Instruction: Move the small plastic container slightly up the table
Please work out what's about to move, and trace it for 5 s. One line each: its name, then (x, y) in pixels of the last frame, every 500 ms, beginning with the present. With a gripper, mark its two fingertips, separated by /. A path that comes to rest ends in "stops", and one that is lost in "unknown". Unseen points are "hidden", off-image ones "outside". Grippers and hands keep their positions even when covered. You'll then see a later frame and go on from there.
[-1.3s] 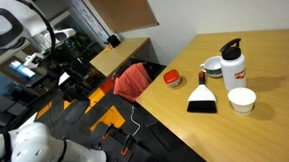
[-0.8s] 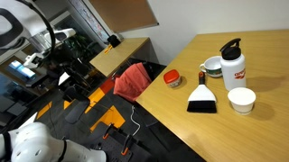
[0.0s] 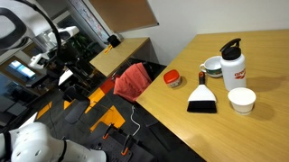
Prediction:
gripper: (97, 80)/(87, 79) (123, 88)/(110, 83) (131, 93)/(117, 88) (139, 92)/(127, 84) (156, 95)/(145, 85) (163, 98)/(153, 88) (163, 92)/(153, 82) (172, 94)/(161, 84) (172, 93)/(162, 83) (174, 90)/(165, 80) (175, 87)/(167, 78)

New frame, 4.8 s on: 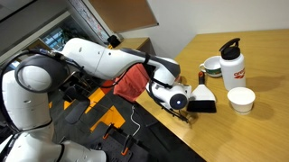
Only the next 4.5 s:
small plastic container with red lid: (173, 79) hidden hidden hidden hidden hidden hidden (182, 55) (184, 54) (185, 55)
gripper: (174, 88)/(166, 78) (175, 86)/(167, 77) (175, 86)/(167, 77) (175, 86)/(168, 77) (172, 82)/(169, 78) (171, 80)/(169, 77) (176, 69)/(175, 67) (183, 60)/(182, 58) stops

